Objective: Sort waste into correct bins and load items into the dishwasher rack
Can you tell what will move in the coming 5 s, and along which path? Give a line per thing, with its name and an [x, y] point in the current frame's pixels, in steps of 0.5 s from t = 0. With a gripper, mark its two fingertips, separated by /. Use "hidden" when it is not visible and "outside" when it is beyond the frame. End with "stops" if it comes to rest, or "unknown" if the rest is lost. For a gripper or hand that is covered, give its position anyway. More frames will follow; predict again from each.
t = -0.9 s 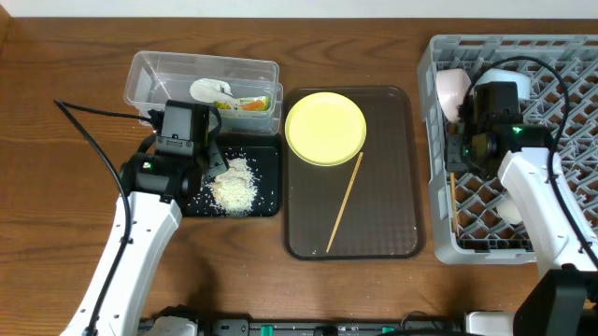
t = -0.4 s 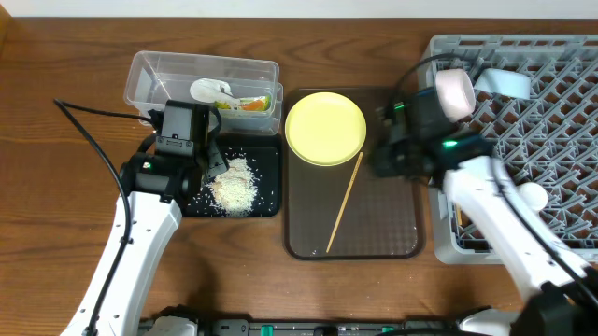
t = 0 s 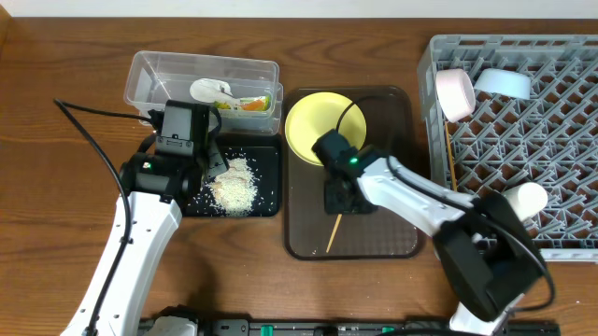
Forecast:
yellow plate: [325, 129] [324, 123] [324, 123] [324, 123] [324, 123] [337, 124] [413, 116] [490, 136] [502, 146] [496, 144] [494, 143]
wooden chopstick: [345, 203] [378, 177] [467, 151] [460, 164] stops
right gripper: [335, 203]/[351, 205] [375, 177]/[383, 178] [462, 152]/[471, 152] [443, 140]/[466, 142] [362, 131]/[370, 146] [363, 135]/[365, 149] [441, 122]/[444, 135] [501, 137]/[505, 150] [505, 146]/[508, 158] [472, 132]/[480, 149] [443, 134]/[454, 155]

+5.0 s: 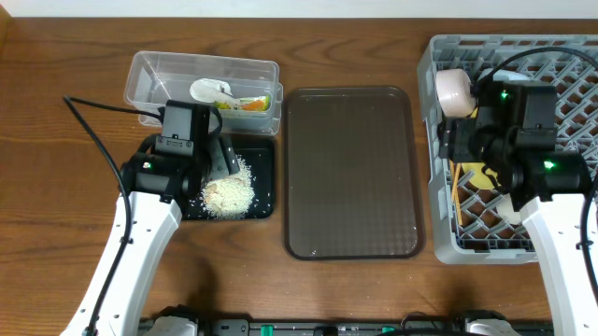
left gripper: [163, 162]/[231, 169] [161, 187]/[227, 187] [154, 191]/[219, 190] [154, 191]/[219, 190] [154, 191]/[219, 190] [154, 191]/[219, 190] [154, 191]/[219, 190] [151, 191]/[215, 187] stops
right gripper: [443, 134]/[454, 155] [434, 179]/[482, 177] [440, 201]/[493, 198] [438, 226]/[491, 220] [436, 215]/[491, 209] [434, 204]/[491, 198] [433, 193]/[491, 187] stops

